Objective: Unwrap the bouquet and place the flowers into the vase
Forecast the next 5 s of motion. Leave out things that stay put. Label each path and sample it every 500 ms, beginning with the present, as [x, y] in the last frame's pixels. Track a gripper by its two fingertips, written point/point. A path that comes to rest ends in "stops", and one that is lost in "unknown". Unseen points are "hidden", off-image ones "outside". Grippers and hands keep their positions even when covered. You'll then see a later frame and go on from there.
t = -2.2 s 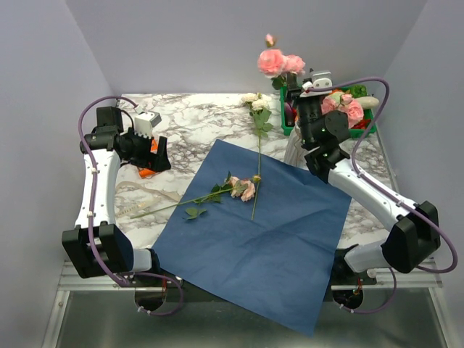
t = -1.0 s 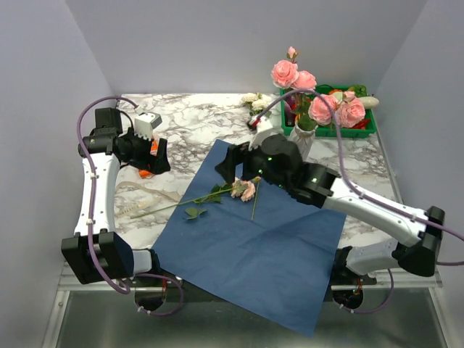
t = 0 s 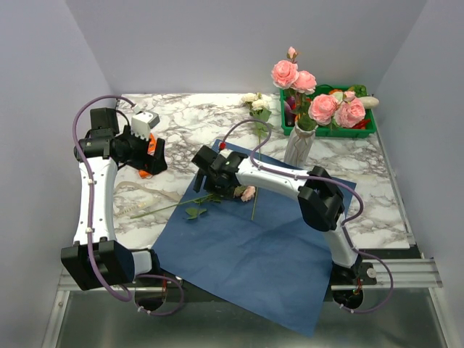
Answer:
peach rose stem: [212, 196] [211, 195] [211, 197] [216, 172] [239, 101] [303, 68] [332, 61] [339, 59] [337, 59] [332, 60] [324, 75]
robot's right gripper: [199, 191]/[220, 197] [206, 191]/[223, 198] [209, 188]/[220, 193] [218, 175]/[218, 175] [226, 95]/[226, 95] [336, 48]/[336, 48] [342, 52]/[342, 52] [330, 59]/[330, 59] [330, 57]/[330, 57] [324, 59]/[324, 59] [306, 72]/[317, 70]

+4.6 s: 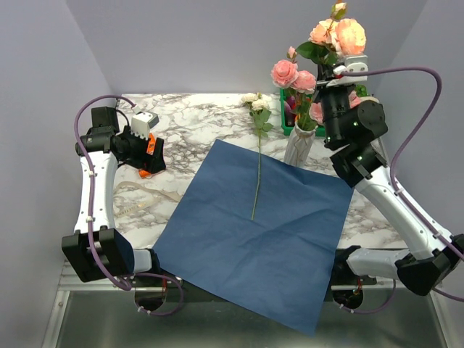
peach rose stem: [330, 61] [322, 79] [315, 96] stops
white rose stem: [258, 142] [258, 142] [258, 142] [258, 142] [258, 142] [258, 142] [258, 142] [257, 142] [241, 141] [224, 140] [245, 68]
robot's right gripper: [321, 61]/[321, 61] [305, 73]/[318, 70] [307, 73]/[331, 70] [301, 78]/[325, 75] [234, 117]/[261, 107] [241, 163]/[263, 157] [247, 152]/[265, 151] [249, 161]/[260, 160] [249, 162]/[249, 162] [236, 164]/[236, 164] [244, 100]/[244, 100]

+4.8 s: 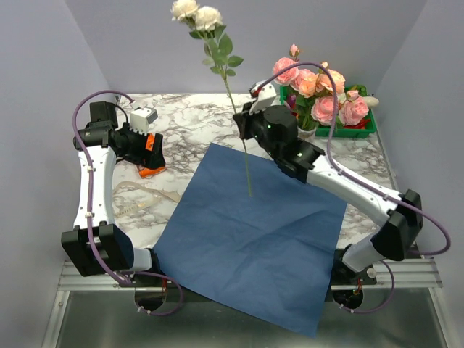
white rose stem: [223, 77] [291, 49] [324, 40] [309, 46] [300, 57] [300, 76] [302, 97] [303, 115] [287, 111] stops
robot's right gripper: [235, 115]/[235, 115] [312, 60]/[312, 60] [319, 65]/[319, 65] [309, 74]/[309, 74] [307, 98]/[307, 98] [310, 104]/[317, 104] [306, 97]/[320, 98] [301, 119]/[322, 119] [300, 141]/[314, 142] [284, 166]/[309, 168] [290, 174]/[315, 174]

